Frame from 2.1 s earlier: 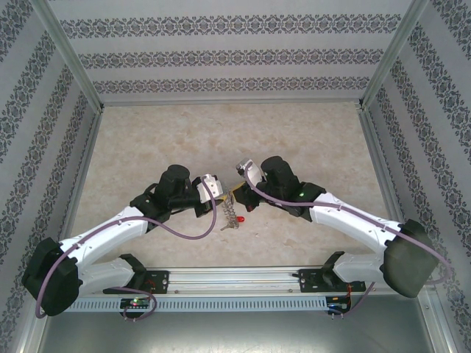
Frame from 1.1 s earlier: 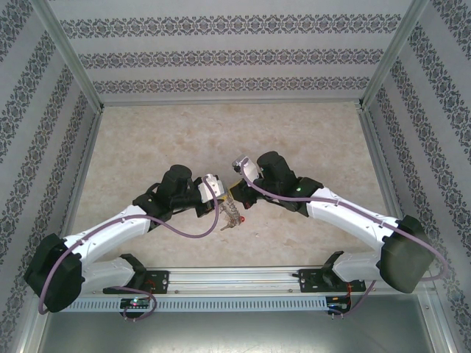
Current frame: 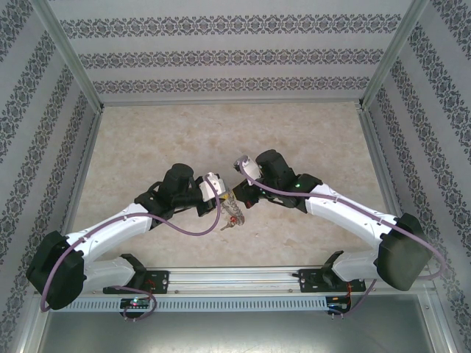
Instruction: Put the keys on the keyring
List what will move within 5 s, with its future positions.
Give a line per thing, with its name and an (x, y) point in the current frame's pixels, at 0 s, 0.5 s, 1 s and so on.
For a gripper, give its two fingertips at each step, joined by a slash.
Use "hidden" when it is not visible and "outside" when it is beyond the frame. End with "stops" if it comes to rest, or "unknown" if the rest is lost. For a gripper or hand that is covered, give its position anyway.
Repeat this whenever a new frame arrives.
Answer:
metal disc with keyrings: (233, 208) (231, 208) (230, 208) (228, 208) (235, 204) (238, 213) (241, 217) (241, 217) (241, 217) (240, 217) (234, 217)
silver key with red tag: (231, 223) (233, 223) (233, 222) (233, 221) (229, 223) (224, 224) (224, 226) (224, 226) (224, 226) (224, 226) (219, 225)
black key with red tag: (241, 199) (241, 199) (240, 201) (240, 201) (248, 195) (261, 208) (266, 215) (267, 214) (267, 215) (267, 215) (263, 215)
robot's left gripper: (227, 195)/(227, 195) (227, 195)/(228, 195) (227, 195)/(227, 196) (228, 196)/(228, 196) (226, 187)/(230, 198) (222, 180)/(227, 192) (211, 176)/(220, 187) (204, 186)/(220, 193) (213, 202)/(227, 205) (218, 208)/(230, 210) (221, 204)/(231, 206)
robot's right gripper: (234, 191)/(234, 191) (234, 192)/(234, 192) (230, 194)/(231, 193) (231, 194)/(231, 193) (241, 188)/(241, 187) (258, 202)/(258, 202) (269, 213)/(276, 212) (265, 207)/(274, 208) (257, 212)/(265, 212) (255, 213)/(260, 213) (247, 210)/(251, 210)

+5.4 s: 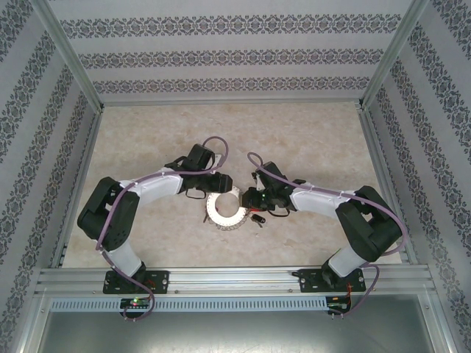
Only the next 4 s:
robot's left gripper: (221, 186)/(231, 187) (203, 178)/(216, 178) (178, 179)/(192, 180) (146, 174)/(174, 172) (131, 177)/(159, 172) (123, 175)/(151, 171) (138, 167)/(164, 170) (145, 164)/(170, 168) (140, 166)/(165, 166)
robot's right gripper: (243, 203)/(247, 204) (261, 194)/(267, 196) (283, 173)/(301, 177) (308, 171)/(334, 173) (299, 167)/(323, 165) (306, 161)/(331, 162) stops

